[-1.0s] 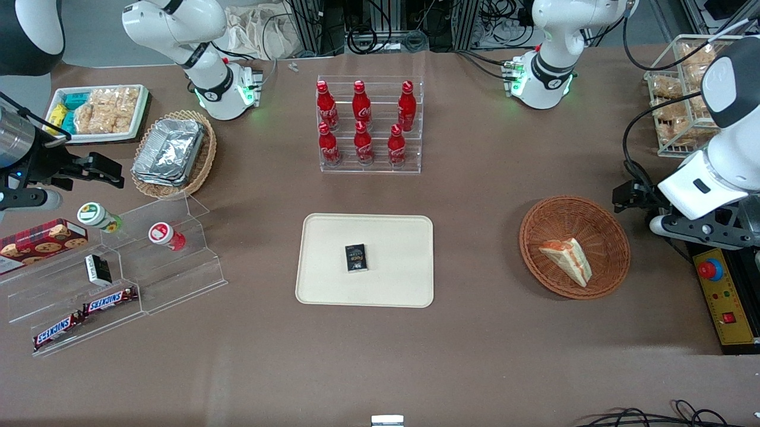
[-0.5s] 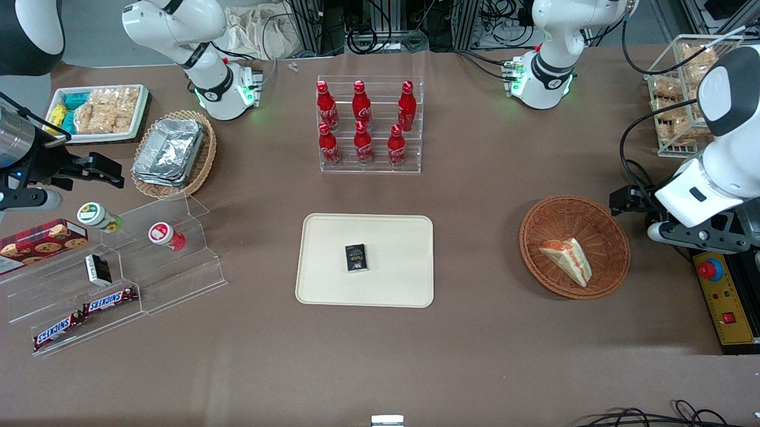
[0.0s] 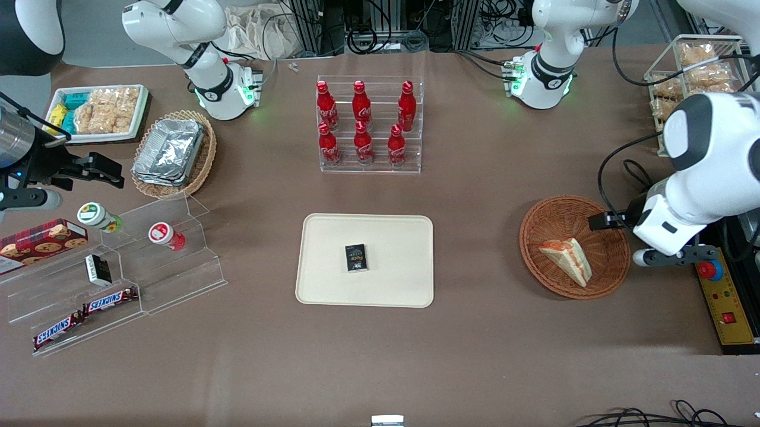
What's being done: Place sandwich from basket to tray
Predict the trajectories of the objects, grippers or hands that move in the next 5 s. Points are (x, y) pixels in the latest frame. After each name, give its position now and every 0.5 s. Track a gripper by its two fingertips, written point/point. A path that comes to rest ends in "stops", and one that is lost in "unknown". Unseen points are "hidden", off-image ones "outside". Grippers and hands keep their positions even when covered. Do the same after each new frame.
wrapped triangular sandwich: (568, 260) (568, 260) (568, 260) (568, 260) (568, 260) (568, 260) (559, 258) (534, 253) (508, 248) (428, 251) (414, 270)
gripper: (594, 232)/(634, 228) (578, 247)/(608, 232) (569, 251)/(595, 233) (570, 256)/(594, 235) (576, 262)/(600, 240) (559, 269)/(582, 248) (561, 265)/(573, 254) (564, 260)/(570, 254) (505, 241)/(513, 238) (425, 246)/(432, 245) (409, 264)/(416, 263)

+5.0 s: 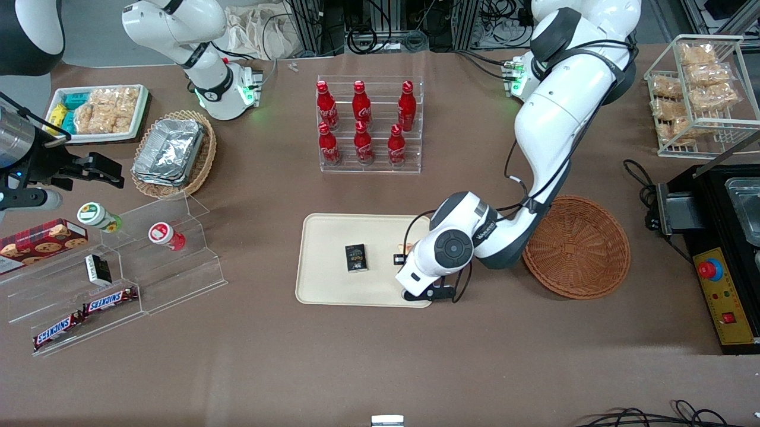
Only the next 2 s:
gripper: (409, 264)/(416, 264) (404, 267)/(424, 265) (432, 262)/(467, 256) (494, 255)/(533, 246) (553, 237)/(595, 232)

